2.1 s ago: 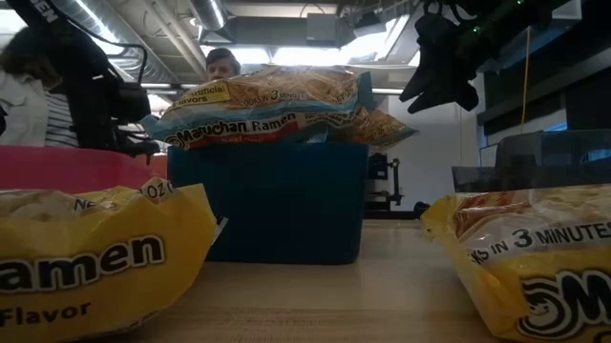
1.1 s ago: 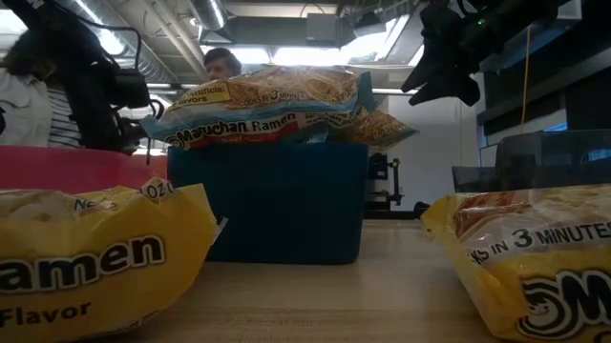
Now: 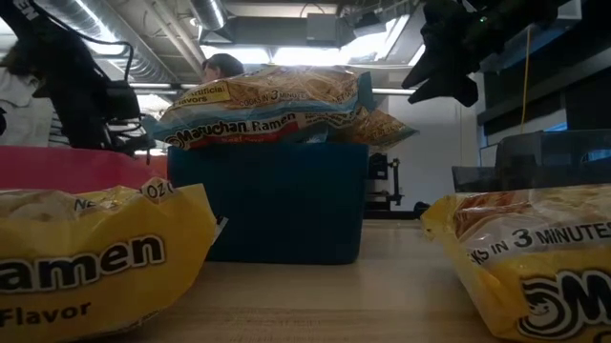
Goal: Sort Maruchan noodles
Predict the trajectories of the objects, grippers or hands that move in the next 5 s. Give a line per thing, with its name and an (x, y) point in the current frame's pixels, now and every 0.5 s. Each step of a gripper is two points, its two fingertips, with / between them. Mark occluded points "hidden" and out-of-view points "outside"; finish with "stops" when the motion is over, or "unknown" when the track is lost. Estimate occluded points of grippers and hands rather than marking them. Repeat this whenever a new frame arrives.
red beef ramen packet: (167, 186) (167, 186) (167, 186) (167, 186) (167, 162) (166, 133) (165, 104) (144, 108) (136, 117) (127, 124) (115, 136)
robot's left gripper: (112, 207)/(132, 199) (122, 208)/(141, 200) (137, 212)/(147, 208) (158, 192)/(158, 192) (168, 146)/(168, 146) (172, 107)/(172, 107) (156, 60)/(156, 59) (125, 67)/(125, 67) (119, 100)/(119, 100) (88, 128)/(88, 128) (71, 145)/(73, 142)

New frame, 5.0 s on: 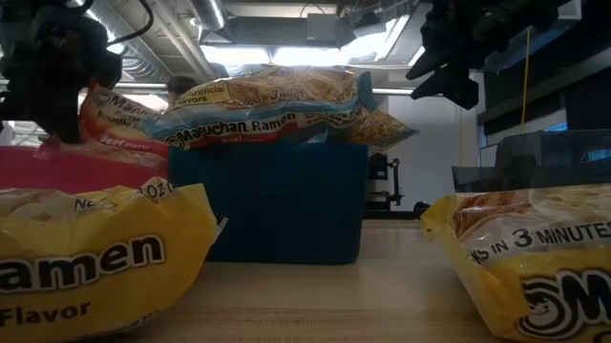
red beef ramen packet: (115, 136) (109, 140) (114, 145) (118, 150) (125, 158) (131, 165) stops
robot's left gripper: (71, 145)/(73, 142) (52, 152)/(60, 143) (62, 148)/(72, 139) (79, 152)/(90, 144) (106, 134)/(116, 126) (110, 138)/(120, 130) (141, 117)/(150, 111) (184, 112)/(191, 106) (193, 145)/(200, 139) (208, 173)/(217, 165) (196, 185)/(205, 179)
robot's right gripper: (406, 80)/(410, 97) (408, 77)/(411, 95) (408, 77)/(411, 95) (410, 79)/(413, 96) (415, 83)/(417, 101) (415, 83)/(417, 100) (415, 83)/(417, 100) (409, 96)/(415, 108) stops

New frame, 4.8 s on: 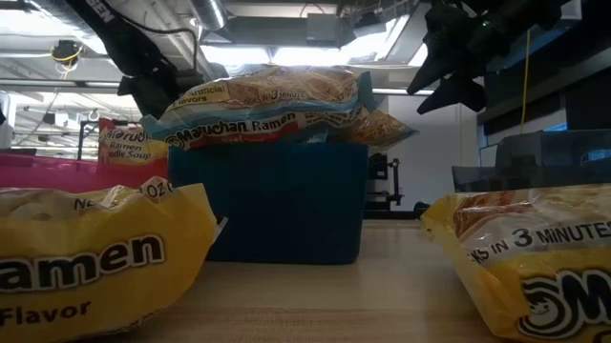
red beef ramen packet: hidden hidden hidden hidden hidden (206, 62) (150, 53) (106, 71) (114, 101) (122, 120) (111, 127)
robot's left gripper: (194, 185)/(204, 178) (195, 199)/(205, 192) (199, 210)/(208, 204) (204, 206)/(204, 206) (217, 145)/(217, 145) (221, 60)/(221, 60) (148, 2)/(148, 2) (118, 27)/(118, 27) (146, 60)/(146, 60) (144, 77)/(144, 77) (121, 108)/(121, 106)
robot's right gripper: (408, 94)/(417, 112) (408, 94)/(417, 112) (408, 92)/(417, 111) (410, 91)/(418, 111) (420, 101)/(429, 120) stops

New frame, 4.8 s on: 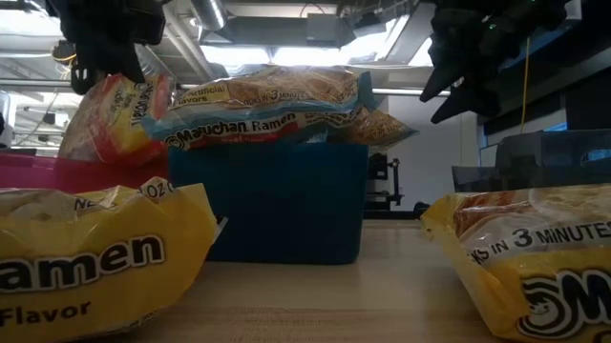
red beef ramen packet: (116, 126) (102, 128) (87, 131) stops
robot's left gripper: (140, 85)/(140, 85) (115, 113)/(117, 104) (91, 91)/(94, 78) (129, 89)/(134, 81) (165, 91)/(172, 88) (144, 108)/(151, 103) (132, 113)/(139, 109) (9, 108)/(17, 100) (21, 116)/(25, 107) outside outside
robot's right gripper: (421, 102)/(432, 122) (422, 101)/(432, 122) (423, 102)/(433, 122) (423, 102)/(433, 122) (394, 95)/(407, 114) (328, 118)/(342, 138) (312, 157)/(330, 174) (296, 125)/(311, 142) (310, 140)/(327, 155) stops

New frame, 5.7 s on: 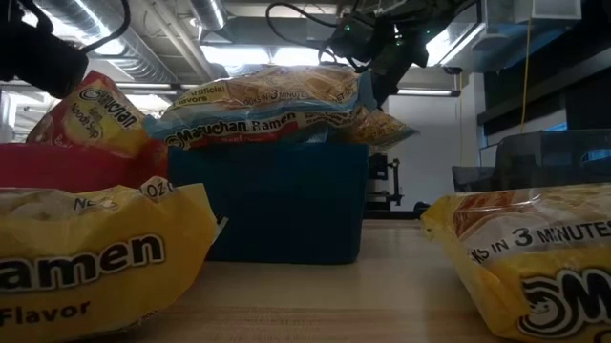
robot's left gripper: outside outside outside outside (17, 126)/(17, 126) (84, 130)/(84, 130) (116, 127)/(116, 127) (122, 127)/(122, 127) stops
robot's right gripper: (317, 144)/(332, 159) (324, 149)/(339, 162) (325, 150)/(341, 163) (326, 150)/(340, 163) (349, 145)/(362, 153) (455, 112)/(462, 111) (541, 120)/(551, 117) (576, 159)/(581, 157) (590, 160)/(594, 159) outside (570, 183)/(574, 183)

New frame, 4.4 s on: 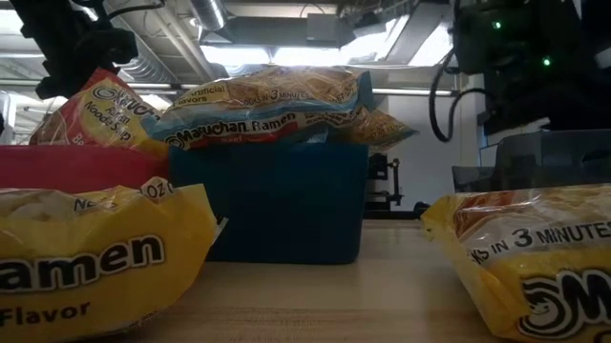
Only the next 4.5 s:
robot's left gripper: (121, 127)/(121, 127) (121, 127)/(121, 127) (120, 128)/(120, 128) (193, 101)/(193, 101) (233, 155)/(238, 149) (229, 184)/(240, 176) (226, 195)/(240, 188) (234, 194)/(248, 188) (223, 189)/(236, 185) (227, 208)/(242, 205)
robot's right gripper: outside (570, 183)/(574, 183) (507, 170)/(510, 169) (364, 127)/(367, 130) (361, 124)/(365, 128) (356, 119)/(369, 131) (355, 119)/(369, 131) (354, 117)/(367, 130) stops

